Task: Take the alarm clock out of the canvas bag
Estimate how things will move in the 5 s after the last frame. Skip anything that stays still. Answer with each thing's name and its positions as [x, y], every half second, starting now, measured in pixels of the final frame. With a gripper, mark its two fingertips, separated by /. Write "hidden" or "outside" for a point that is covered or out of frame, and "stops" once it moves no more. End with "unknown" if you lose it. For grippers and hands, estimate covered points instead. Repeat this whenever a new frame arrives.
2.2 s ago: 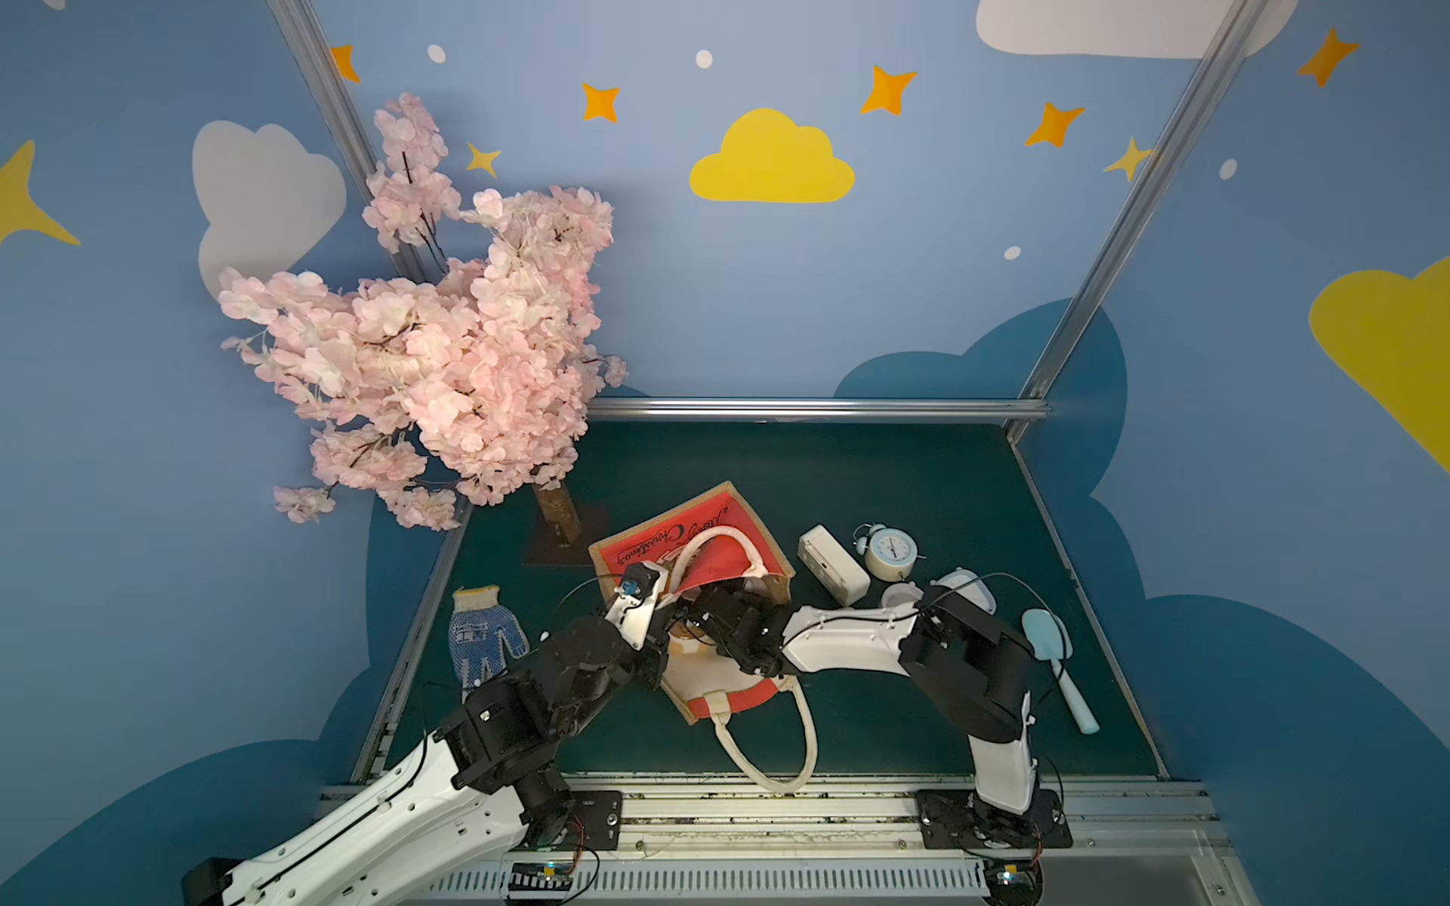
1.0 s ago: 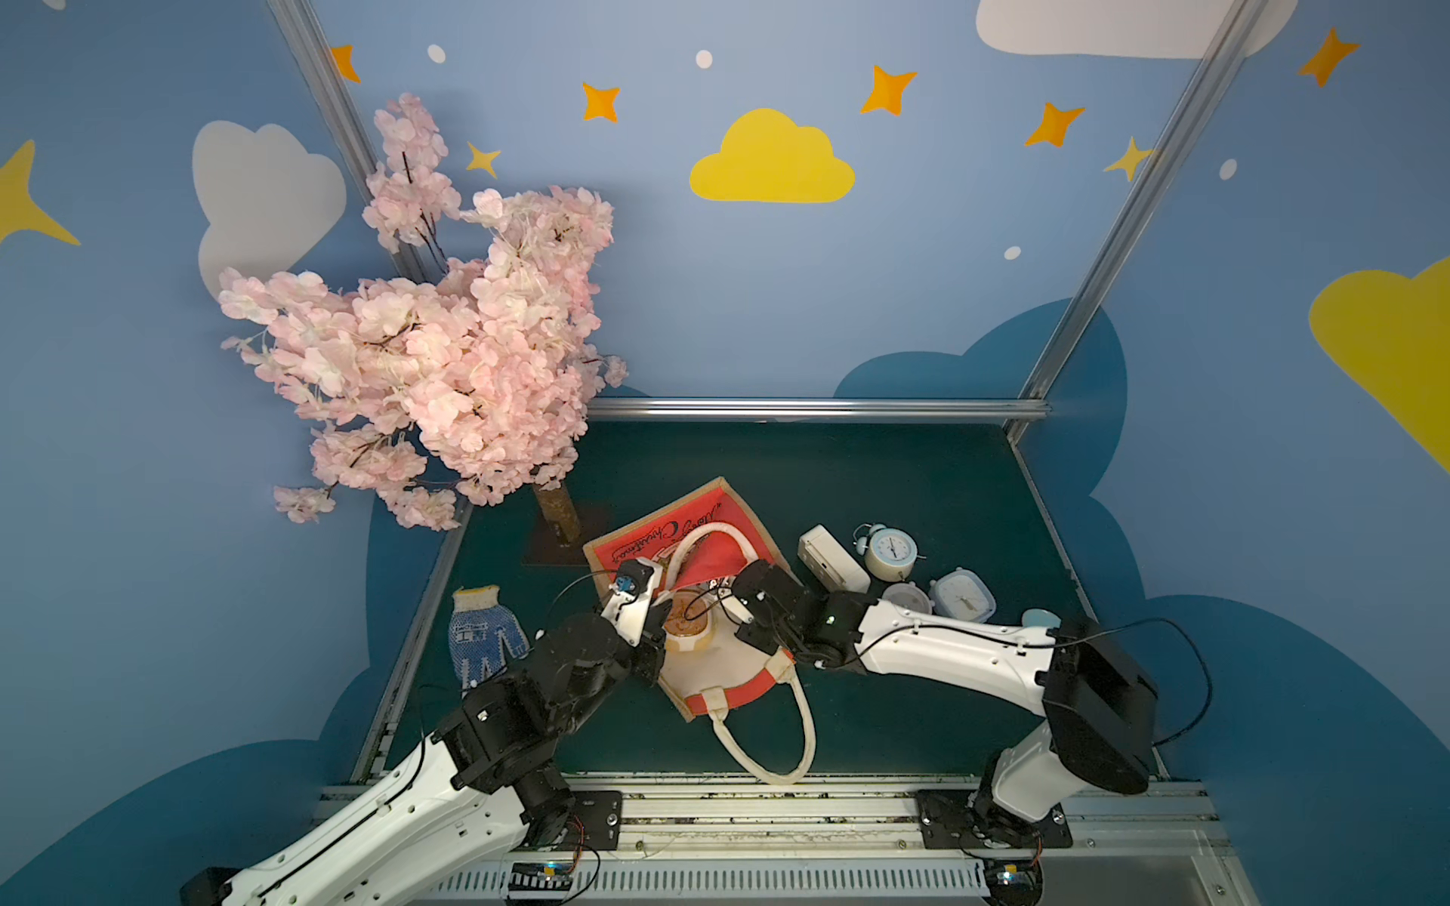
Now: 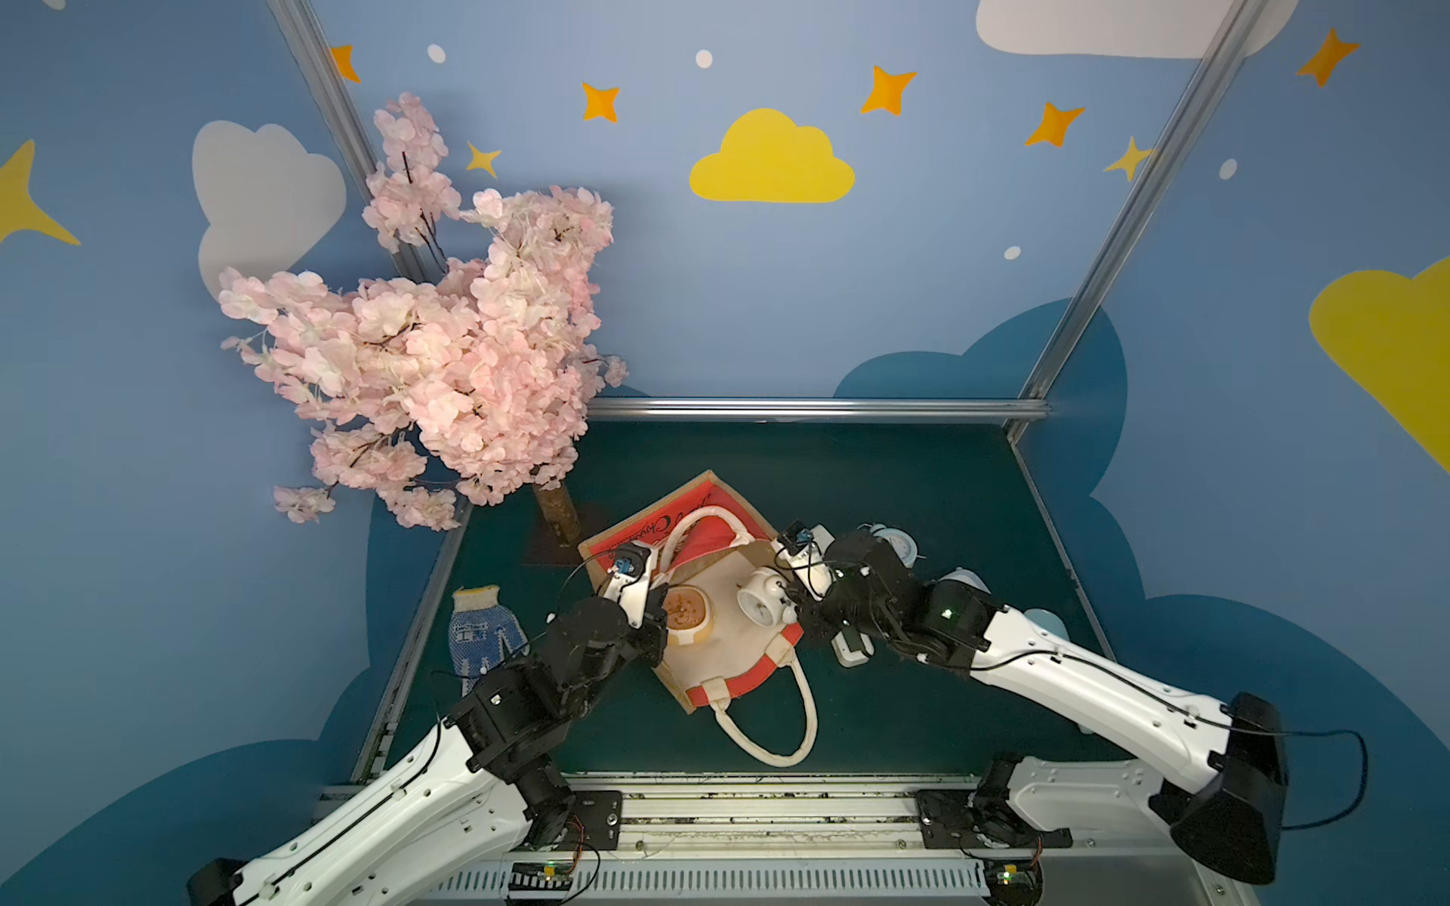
white twin-bell alarm clock: [768, 598] [802, 589] [832, 619] [835, 621] [828, 618] [806, 601] [785, 578] stops
robot's right gripper: [790, 586]/[790, 586] [829, 559]/[829, 559] [859, 604]/[859, 604] [868, 600]/[868, 600] [847, 602]/[847, 602] [800, 572]/[800, 572] [785, 545]/[785, 545] [786, 541]/[789, 540] [784, 551]/[808, 544] [801, 574]/[834, 555] [747, 668]/[774, 629]

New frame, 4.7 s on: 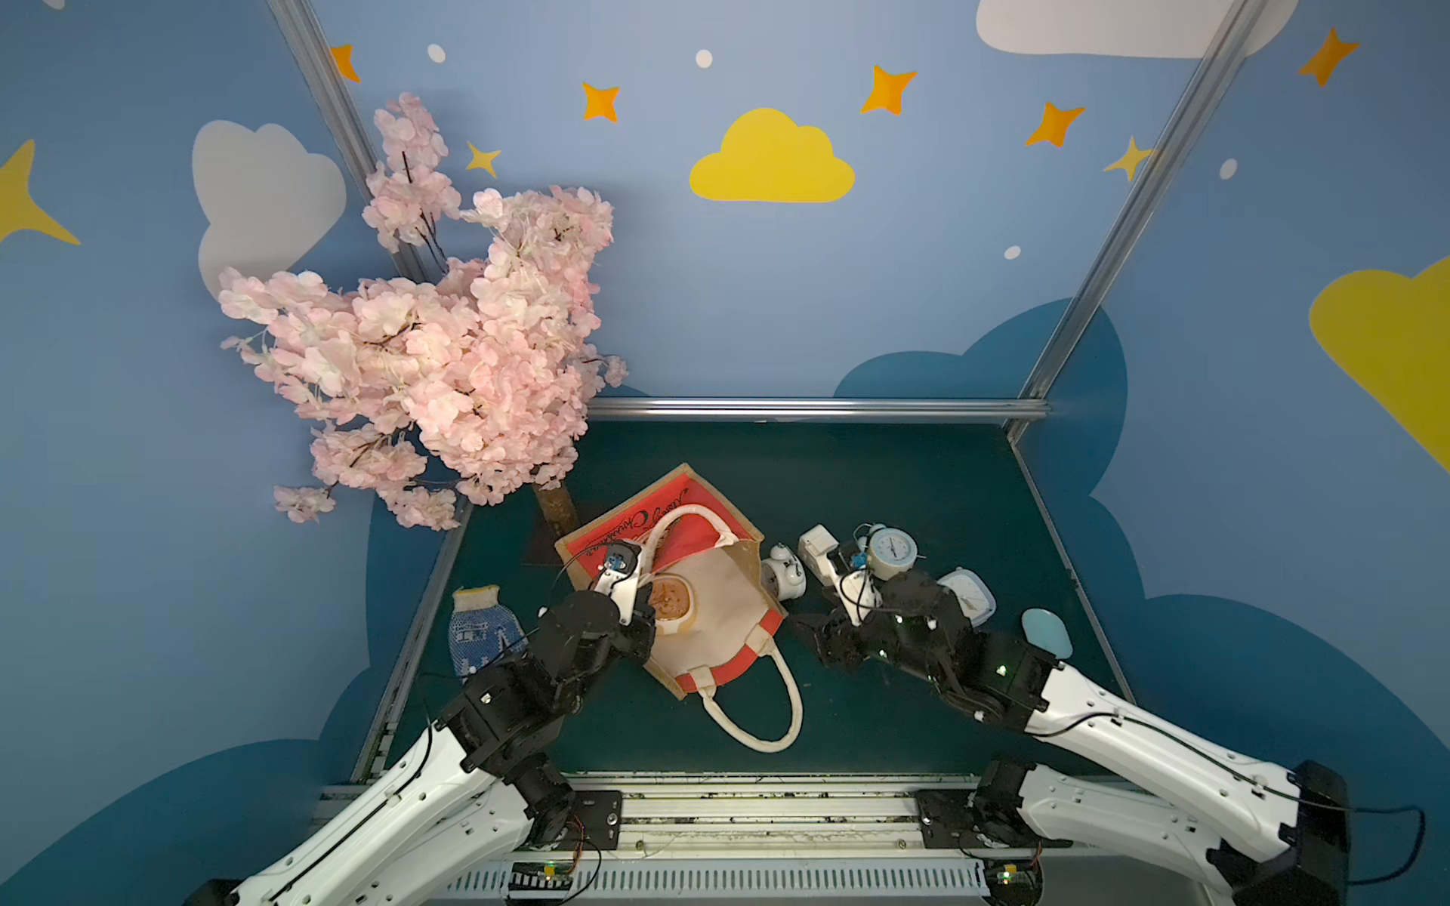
round orange-faced clock: [668, 602] [670, 602] [672, 603] [677, 606] [682, 609] [684, 607] hidden [702, 593] [702, 593] hidden hidden
robot's left gripper: [643, 585]/[648, 587] [648, 584]/[653, 586] [656, 582]/[660, 584] [659, 586]/[664, 588] stops
robot's right gripper: [790, 619]/[821, 593] [730, 667]/[756, 629] [694, 662]/[720, 625] [698, 648]/[725, 615] [697, 638]/[729, 611] [662, 626]/[699, 606] [660, 614]/[699, 601] [682, 612]/[721, 602] [698, 605]/[739, 597] [686, 600]/[727, 595] [678, 598]/[720, 592]

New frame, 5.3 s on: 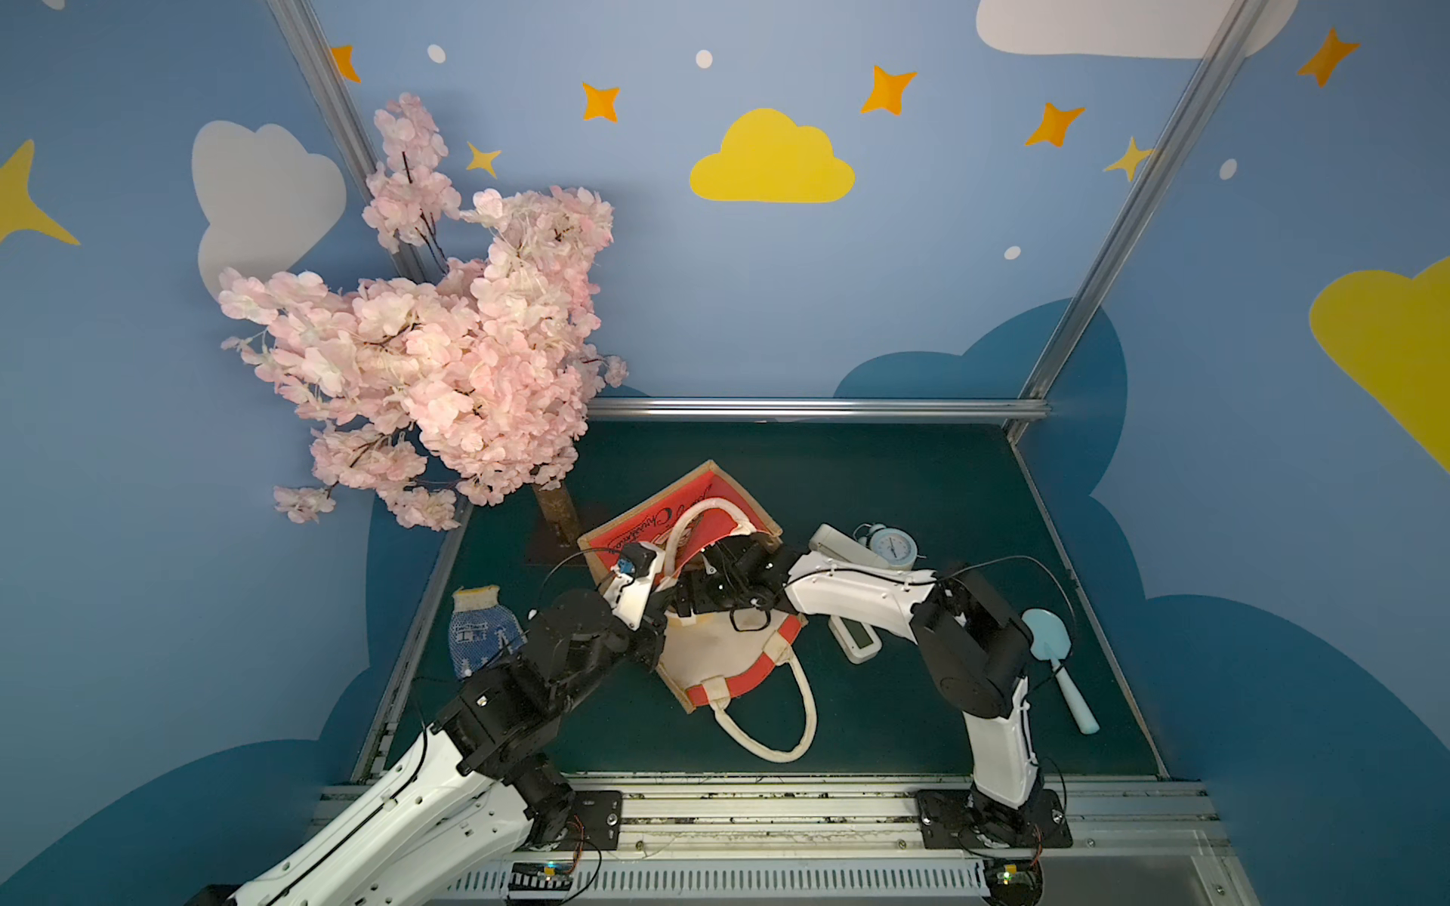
robot's right gripper: [672, 596]/[715, 591] [663, 601]/[703, 603] [664, 609]/[690, 613] [663, 608]/[685, 613] [659, 601]/[683, 611] [661, 607]/[685, 618] [655, 604]/[675, 614] [651, 602]/[668, 611] [643, 583]/[657, 594] stops

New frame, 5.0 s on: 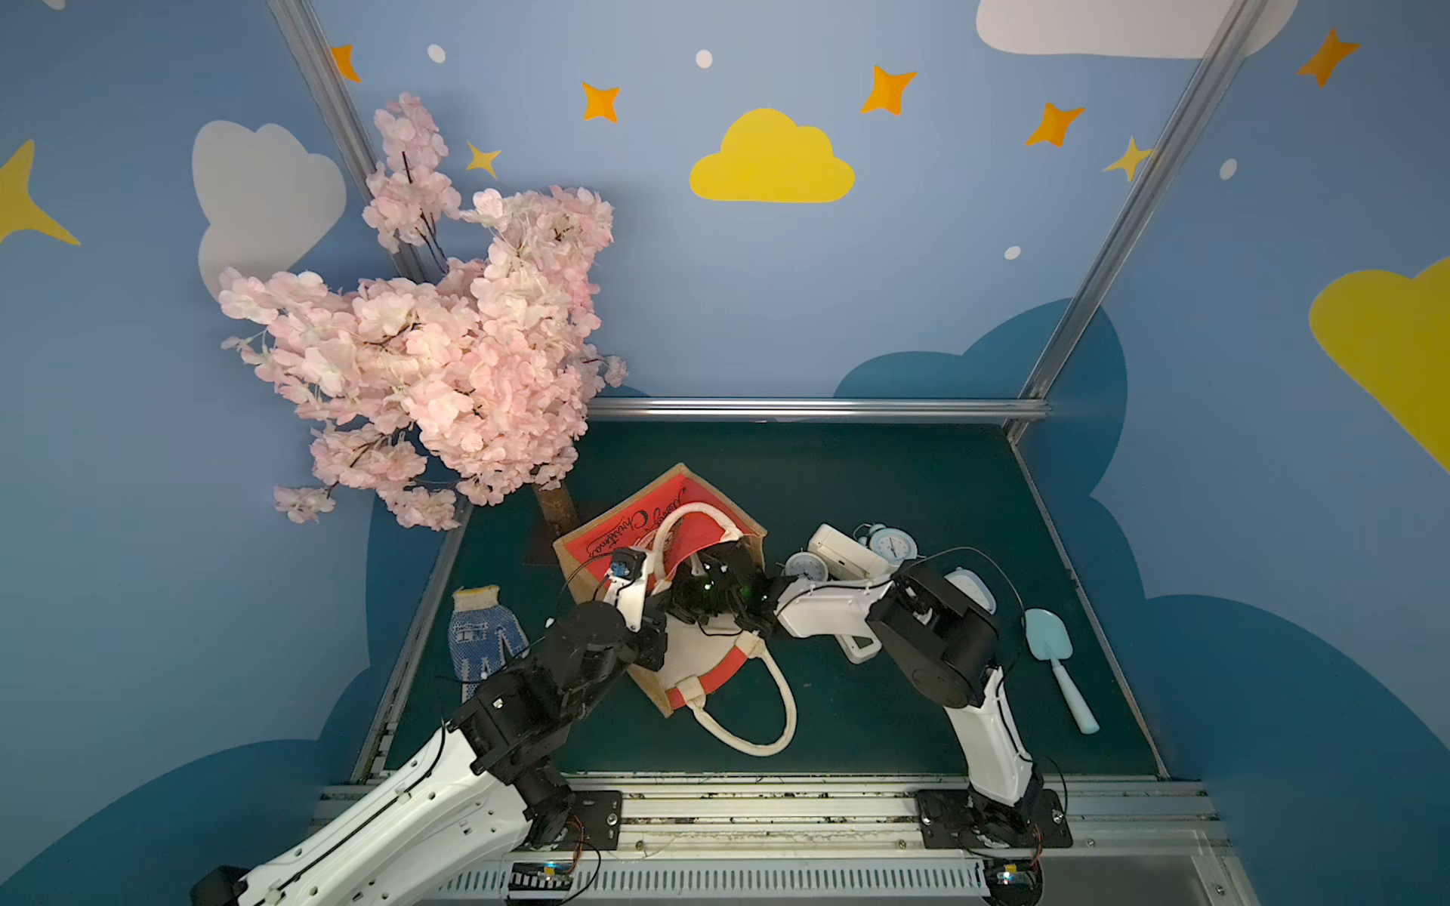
round orange-faced clock: hidden hidden hidden hidden [684, 600] [723, 597] [793, 564] [789, 510] [762, 493] [761, 504] [773, 524]
robot's right gripper: [640, 588]/[653, 597] [644, 593]/[658, 601] [644, 598]/[660, 604] [644, 590]/[660, 594] [663, 601]/[679, 603] [705, 609]/[721, 609] [796, 565]/[808, 569] [792, 510]/[802, 518] [753, 490]/[763, 498] [754, 506]/[766, 514] [767, 516]/[784, 524]

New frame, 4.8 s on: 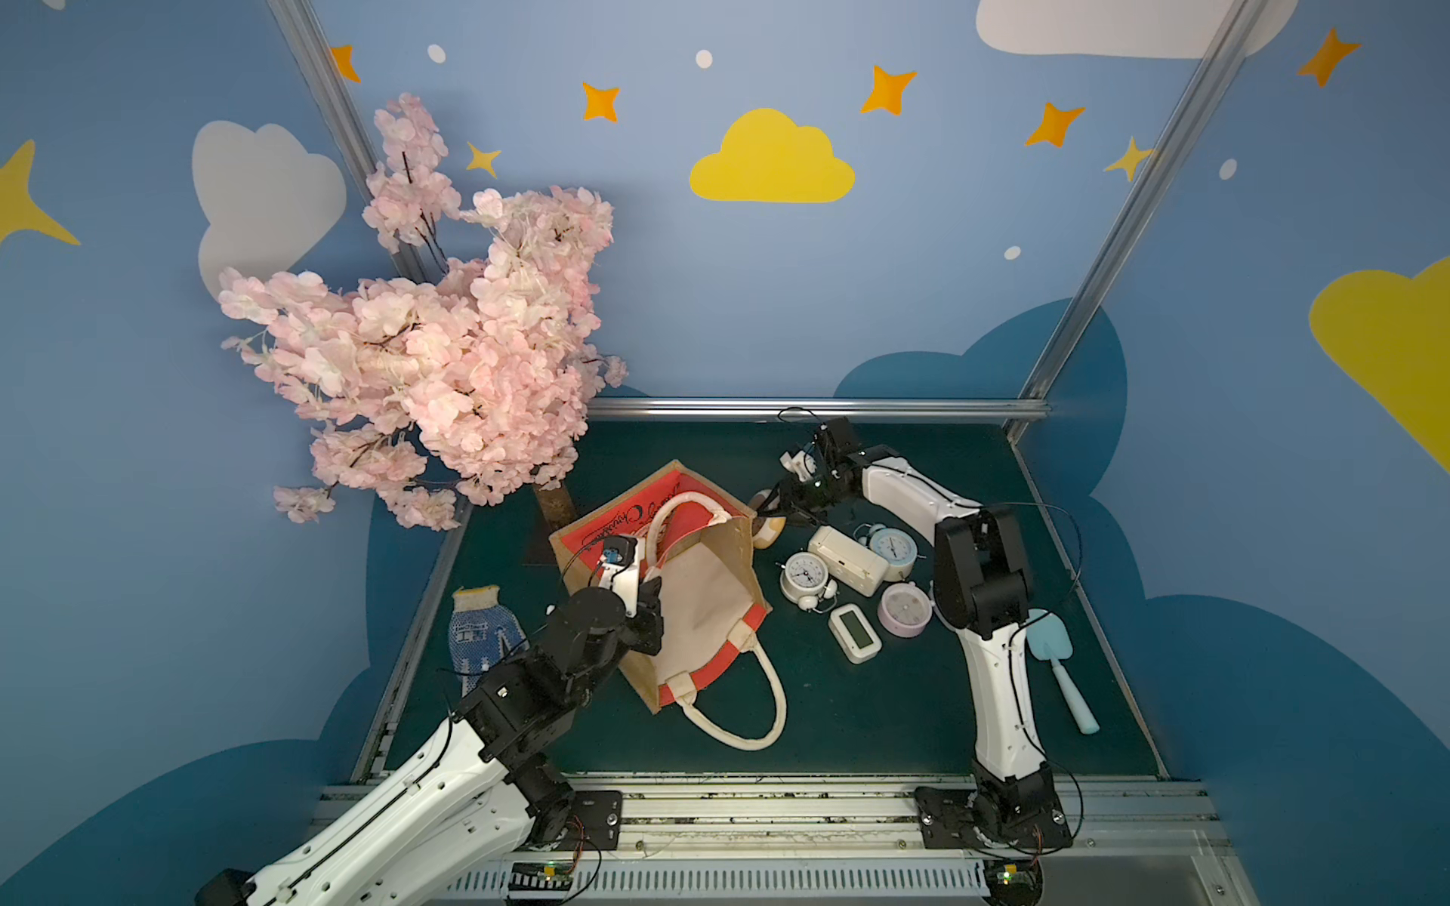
robot's right gripper: [761, 512]/[773, 519] [782, 519]/[804, 530] [783, 485]/[806, 495] [792, 541]/[818, 537] [710, 643]/[735, 618] [653, 642]/[676, 615] [631, 621]/[663, 591] [611, 625]/[644, 598] [577, 615]/[612, 590] [621, 596]/[648, 586] [652, 599]/[681, 589]

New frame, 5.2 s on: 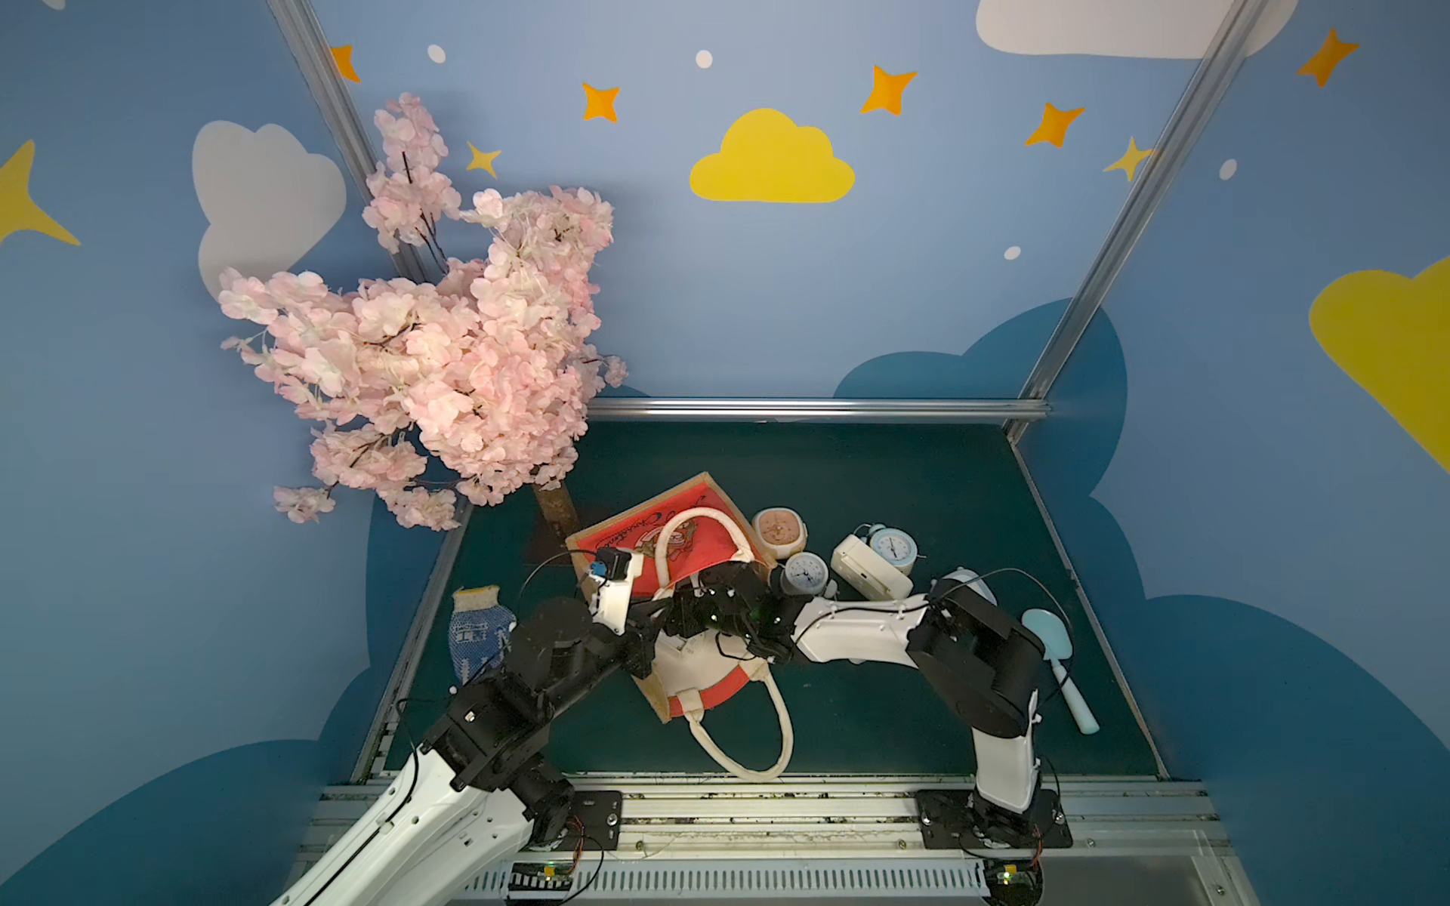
small white square clock: hidden hidden hidden hidden [657, 641] [671, 639] [714, 650] [816, 587] [843, 530] [818, 489] [831, 501]
robot's right gripper: [650, 600]/[681, 589] [641, 648]/[674, 621] [662, 670]/[693, 635] [655, 668]/[684, 636] [666, 666]/[685, 645] [672, 668]/[690, 644] [717, 678]/[732, 650] [806, 611]/[828, 591] [831, 547]/[857, 540] [812, 506]/[836, 500] [822, 511]/[845, 506]

